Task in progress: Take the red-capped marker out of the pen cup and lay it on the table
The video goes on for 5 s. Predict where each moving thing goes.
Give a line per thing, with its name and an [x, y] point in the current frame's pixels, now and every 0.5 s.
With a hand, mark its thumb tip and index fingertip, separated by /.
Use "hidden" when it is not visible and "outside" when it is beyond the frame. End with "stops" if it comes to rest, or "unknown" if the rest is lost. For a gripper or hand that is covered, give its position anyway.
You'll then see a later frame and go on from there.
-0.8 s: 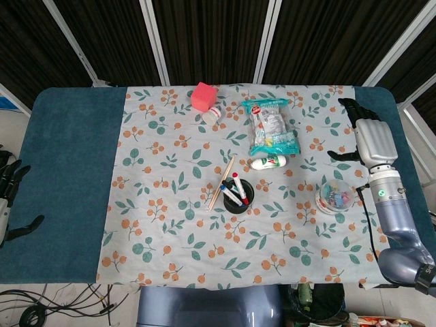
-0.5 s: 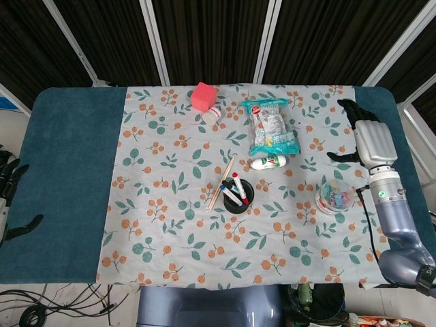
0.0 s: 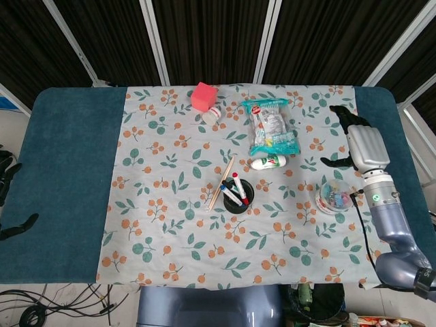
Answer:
red-capped white marker: [240, 189] [240, 189] [240, 189] [240, 189] [240, 189] [240, 189] [240, 189] [240, 189] [241, 188] [241, 186] [248, 170]
left hand: [37, 215]/[21, 164] [37, 215]/[21, 164] [37, 215]/[22, 165] [36, 214]/[19, 163] [34, 213]/[17, 162] [32, 211]/[14, 162] [31, 211]/[12, 160] [29, 210]/[10, 160] stops
right hand: [321, 159]/[330, 107] [307, 172]/[311, 126] [276, 183]/[273, 149] [249, 183]/[250, 157] [237, 184]/[239, 163] [231, 182]/[233, 168] [229, 182]/[232, 171] [229, 182]/[233, 173] [229, 182]/[235, 174] [232, 180]/[236, 172] [245, 164]/[247, 156]

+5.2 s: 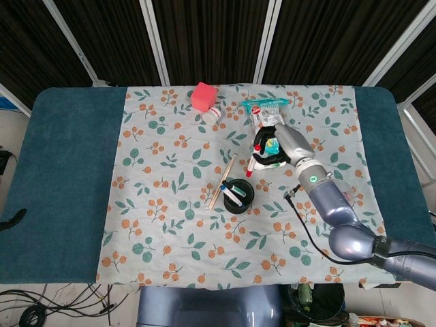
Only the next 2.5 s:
red-capped white marker: [253, 161] [291, 177] [292, 200] [285, 199] stops
right hand: [253, 154]/[255, 146] [292, 169]/[294, 161] [293, 192]/[294, 184] [287, 200]/[288, 164] [303, 188]/[311, 139] [330, 193]/[344, 137]

